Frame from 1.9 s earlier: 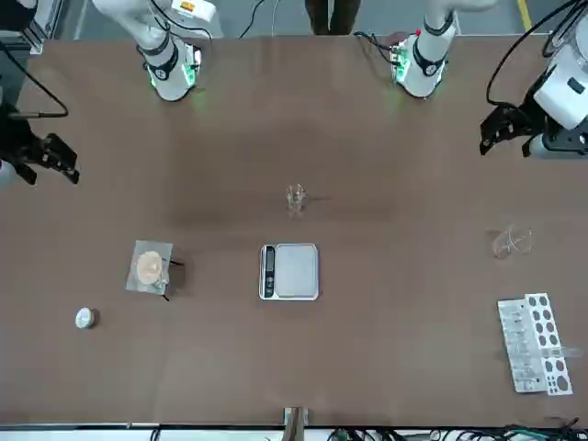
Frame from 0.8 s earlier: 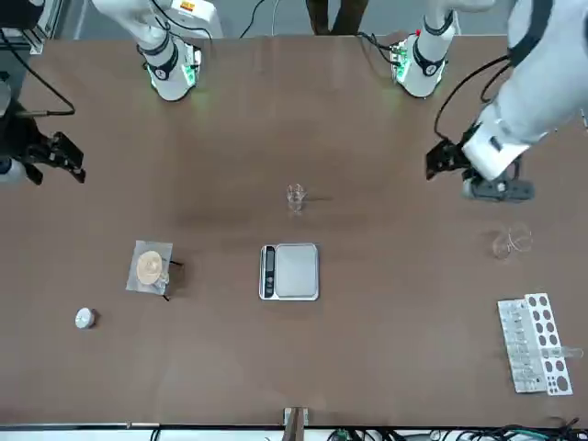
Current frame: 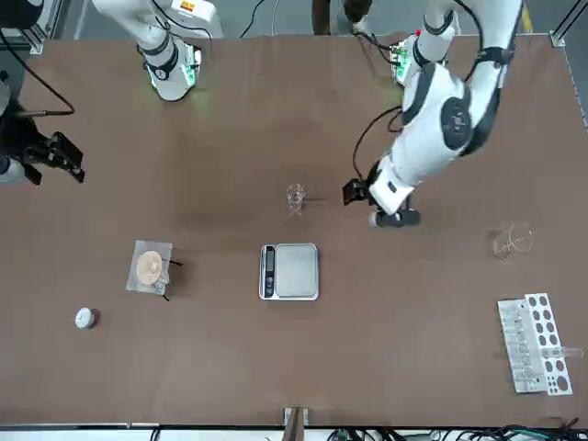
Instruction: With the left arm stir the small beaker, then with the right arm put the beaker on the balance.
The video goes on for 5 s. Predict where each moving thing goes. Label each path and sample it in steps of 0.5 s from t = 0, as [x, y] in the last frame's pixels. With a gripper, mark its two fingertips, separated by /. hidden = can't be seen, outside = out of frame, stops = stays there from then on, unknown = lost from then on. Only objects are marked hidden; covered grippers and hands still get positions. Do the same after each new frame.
right gripper: [375, 219]/[404, 220] [340, 216]/[365, 217] [319, 212]/[340, 213] [315, 208]/[334, 210] [313, 205]/[331, 207] [313, 204]/[330, 206] [312, 203]/[329, 206] [312, 203]/[328, 205] [311, 201]/[323, 204] [311, 200]/[319, 203] [311, 198]/[316, 201]

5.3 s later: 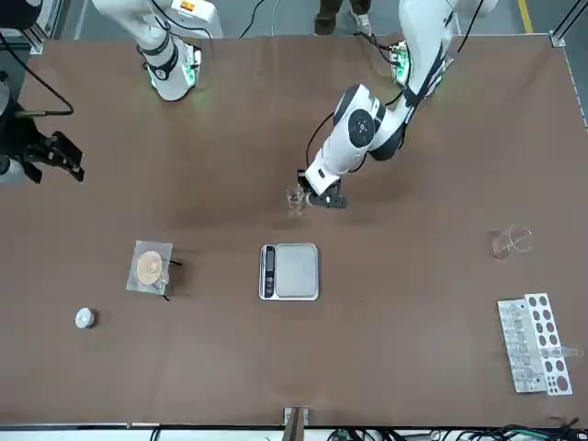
glass stirring rod: [301, 199] [301, 198] [300, 196] [299, 195] [299, 194] [298, 192] [296, 187] [297, 189] stops
right gripper: [311, 197]/[314, 199] [308, 193]/[311, 196] [306, 191]/[308, 193] [304, 189]/[307, 191] [302, 186]/[305, 188] [299, 183]/[303, 185] [296, 176]/[299, 177] [297, 179]/[300, 179] [298, 180]/[301, 180] [296, 182]/[300, 182] [295, 184]/[298, 184]

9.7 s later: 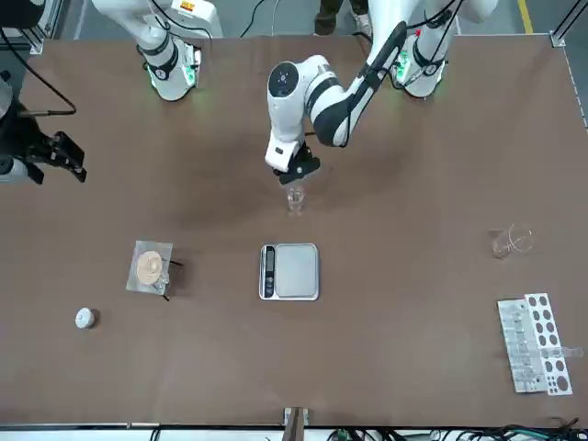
glass stirring rod: [293, 189] [295, 192] [296, 192] [296, 184] [321, 183] [403, 208] [504, 221] [569, 213] hidden [570, 231] [550, 237]
left gripper: [41, 184]/[84, 181] [41, 184]/[84, 181] [42, 184]/[85, 181] [44, 183]/[87, 180] [49, 182]/[91, 179] [60, 179]/[102, 174] [71, 175]/[112, 168] [85, 175]/[124, 161] [112, 186]/[148, 155] [179, 221]/[206, 186] [214, 230]/[233, 190]
right gripper: [291, 178]/[295, 178] [293, 182]/[297, 182] [295, 182]/[299, 182] [295, 173]/[299, 173] [321, 173]/[325, 173] [407, 200]/[410, 199] [513, 214]/[517, 213] outside outside [583, 228]/[585, 231] [566, 232]/[568, 235]

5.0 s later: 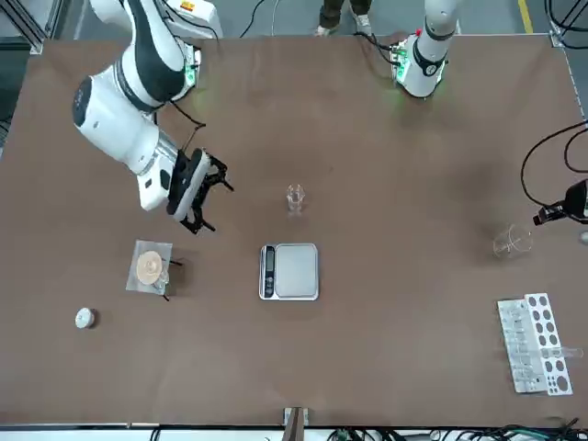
glass stirring rod: [550, 237] [544, 239] [541, 241] [534, 241] [527, 241] [522, 242] stops
left gripper: [214, 230]/[233, 190] [237, 224]/[250, 184] [248, 213]/[259, 175] [250, 210]/[260, 173] [252, 207]/[260, 171] [255, 205]/[262, 170] [260, 209]/[268, 175] [266, 213]/[274, 179] [274, 216]/[281, 182] [280, 213]/[286, 180] [284, 211]/[290, 179]
right gripper: [566, 232]/[568, 235] [561, 234]/[563, 238] [560, 235]/[561, 240] outside outside outside outside outside [564, 182]/[586, 189] [554, 180]/[586, 184] [548, 174]/[583, 178]

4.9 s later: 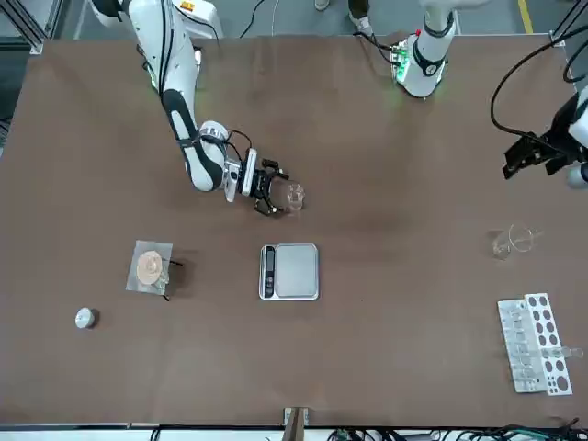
small glass beaker: [296, 199] [296, 199] [296, 199] [296, 199] [296, 201] [297, 208] [298, 217] [295, 233] [290, 250] [290, 256] [290, 262]
left gripper: [283, 210]/[289, 178] [288, 212]/[294, 180] [290, 212]/[295, 183] [292, 212]/[296, 185] [295, 213]/[297, 189] [297, 218]/[300, 194] [298, 228]/[300, 202] [295, 244]/[298, 217] [289, 262]/[295, 235] [289, 268]/[296, 243] [289, 274]/[297, 250]

